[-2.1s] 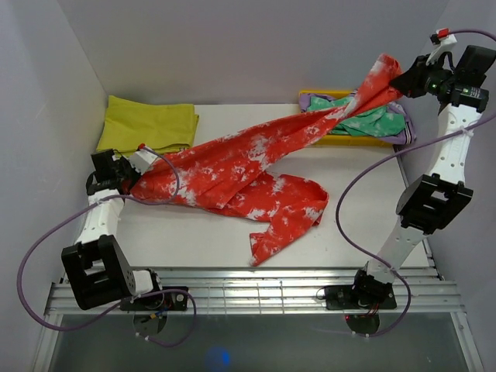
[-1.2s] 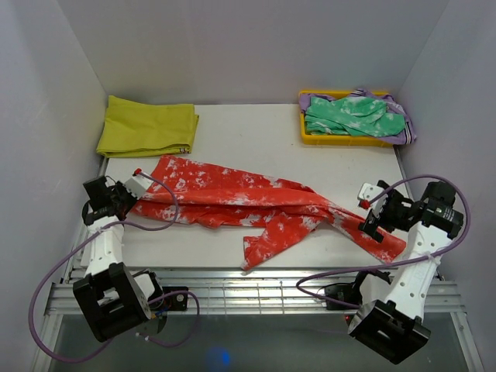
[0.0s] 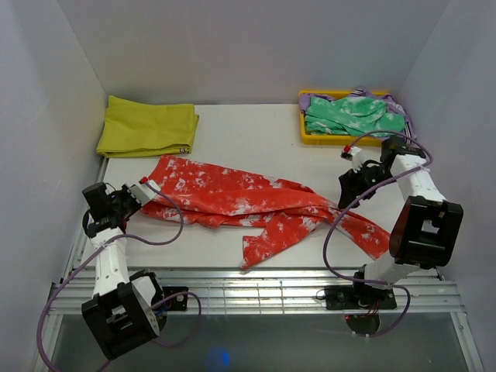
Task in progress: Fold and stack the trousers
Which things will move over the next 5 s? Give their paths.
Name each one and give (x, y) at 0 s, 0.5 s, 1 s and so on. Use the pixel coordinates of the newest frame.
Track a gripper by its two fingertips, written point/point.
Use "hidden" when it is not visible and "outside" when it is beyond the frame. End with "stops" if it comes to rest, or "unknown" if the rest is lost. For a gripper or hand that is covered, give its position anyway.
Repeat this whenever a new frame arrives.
red tie-dye trousers: (252, 208) (252, 205) (237, 205) (236, 206) (230, 205) (227, 201) (227, 194) (233, 195) (233, 195) (235, 194) (243, 193)
robot's right gripper: (338, 207)/(351, 196) (347, 223)/(348, 221) (268, 189)/(268, 189) (253, 210)/(257, 190) (293, 250)/(287, 228) (285, 237)/(285, 236) (349, 175)/(349, 174) (357, 150)/(371, 134) (272, 228)/(271, 206) (275, 221)/(275, 221) (366, 193)/(366, 193)

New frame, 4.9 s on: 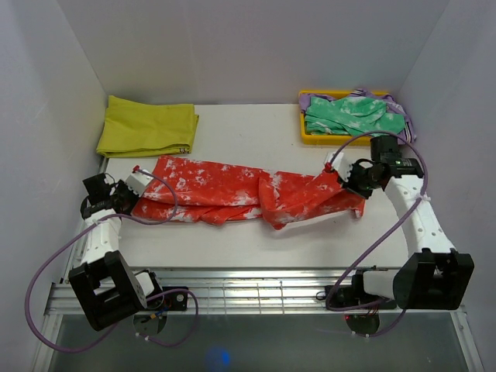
red tie-dye trousers: (241, 193) (252, 194) (261, 215) (259, 218) (259, 218) (259, 218) (258, 215) (252, 208) (249, 209) (244, 208) (244, 208)
robot's left gripper: (134, 200)/(134, 200) (132, 193)/(132, 193) (127, 196)/(127, 196) (116, 215)/(128, 230) (112, 182)/(129, 192) (144, 171)/(161, 177) (150, 175)/(166, 181) (160, 178)/(160, 178) (137, 162)/(137, 162) (135, 163)/(135, 163) (117, 161)/(135, 164)
robot's right gripper: (349, 191)/(349, 191) (415, 199)/(415, 199) (425, 214)/(425, 213) (425, 243)/(441, 222) (381, 185)/(393, 164) (352, 184)/(366, 170) (358, 202)/(374, 188) (384, 192)/(385, 192) (401, 158)/(402, 158) (396, 190)/(403, 179) (403, 174)/(413, 161)

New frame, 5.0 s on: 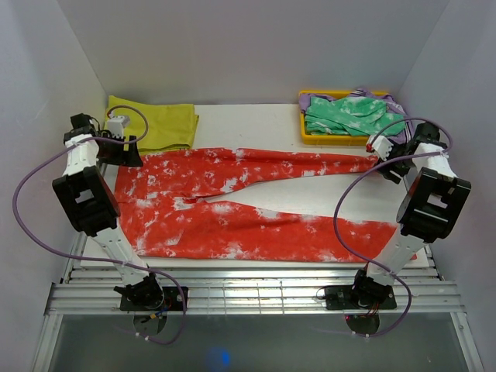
robot's left gripper: (126, 162)/(142, 164) (131, 170)/(147, 172) (129, 171)/(145, 173) (132, 182)/(143, 184) (230, 166)/(235, 177) (251, 185)/(256, 196) (258, 187)/(261, 195) (253, 202)/(253, 202) (256, 188)/(259, 202) (193, 161)/(207, 169) (168, 193)/(181, 197)
robot's right gripper: (385, 178)/(393, 162) (385, 158)/(385, 158) (394, 174)/(394, 174) (388, 215)/(388, 214) (398, 170)/(407, 158) (378, 180)/(389, 176) (374, 183)/(386, 179) (385, 178)/(385, 177) (381, 157)/(390, 152) (382, 186)/(391, 178) (379, 234)/(379, 233)

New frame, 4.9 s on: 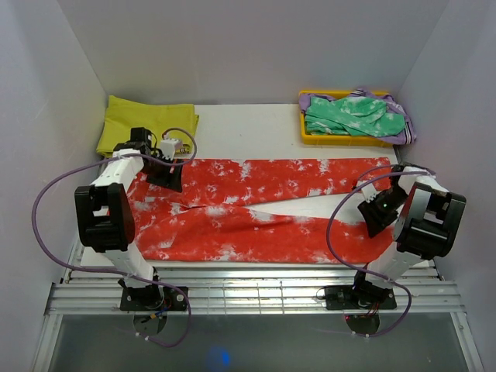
red tie-dye trousers: (245, 212) (248, 206) (248, 205) (248, 205) (249, 208) (250, 206) (249, 202) (249, 200) (249, 200) (249, 201) (251, 205)
robot's left gripper: (167, 186)/(182, 190) (175, 186)/(183, 190) (196, 185)/(202, 195) (204, 186)/(210, 197) (208, 204)/(208, 206) (207, 198)/(207, 198) (193, 172)/(202, 189) (127, 198)/(141, 210) (126, 167)/(139, 173) (143, 171)/(156, 175) (144, 183)/(151, 187)
robot's right gripper: (371, 236)/(377, 231) (386, 211)/(388, 209) (413, 212)/(429, 205) (409, 237)/(410, 237) (419, 242)/(419, 242) (418, 252)/(419, 252) (412, 224)/(426, 216) (398, 226)/(406, 214) (388, 182)/(395, 175) (353, 173)/(357, 170) (362, 190)/(363, 189)

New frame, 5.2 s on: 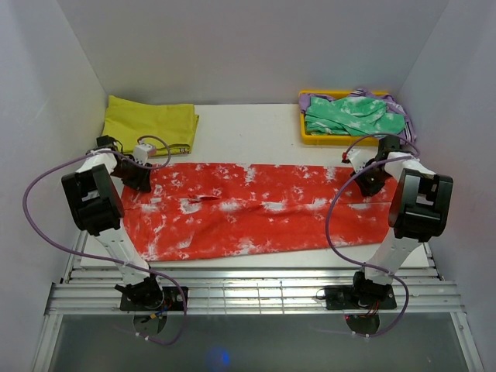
red tie-dye trousers: (253, 209) (253, 209) (253, 209) (253, 209) (252, 203) (250, 192) (253, 204) (248, 217) stops
robot's left gripper: (144, 187)/(151, 190) (129, 146)/(139, 157) (144, 167)/(147, 173) (146, 171)/(147, 173) (146, 167)/(148, 169) (130, 138)/(132, 140) (130, 191)/(133, 193) (128, 206)/(130, 208) (131, 217)/(133, 219) (103, 187)/(120, 205) (147, 207)/(156, 213)
robot's right gripper: (364, 195)/(365, 194) (376, 174)/(386, 158) (371, 171)/(375, 153) (373, 176)/(374, 158) (375, 171)/(375, 171) (394, 139)/(394, 139) (404, 203)/(404, 203) (400, 227)/(401, 227) (397, 249)/(398, 247) (423, 241)/(443, 221) (394, 254)/(406, 234)

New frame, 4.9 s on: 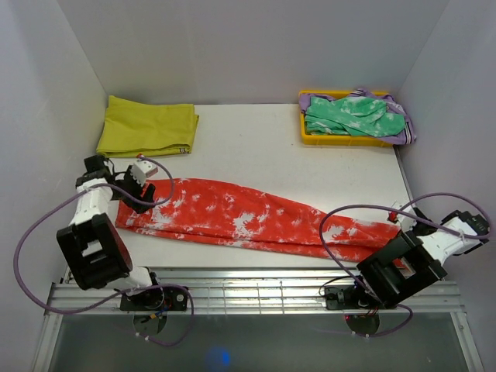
red tie-dye trousers: (246, 217) (243, 215) (239, 213) (239, 213) (239, 213) (239, 213) (243, 211) (242, 210) (237, 210) (231, 208) (231, 206)
robot's left gripper: (142, 191)/(154, 204) (136, 205)/(144, 207) (137, 202)/(148, 208) (231, 180)/(236, 199) (239, 182)/(246, 199) (224, 187)/(232, 201) (192, 189)/(202, 196) (158, 214)/(170, 217) (131, 202)/(146, 205) (157, 177)/(171, 190) (169, 186)/(182, 198)
robot's right gripper: (396, 254)/(412, 233) (394, 224)/(405, 208) (389, 221)/(400, 217) (387, 222)/(402, 224) (387, 232)/(404, 235) (393, 220)/(394, 220) (406, 194)/(407, 193) (423, 220)/(436, 196) (416, 212)/(433, 196) (376, 226)/(392, 233) (359, 227)/(372, 235)

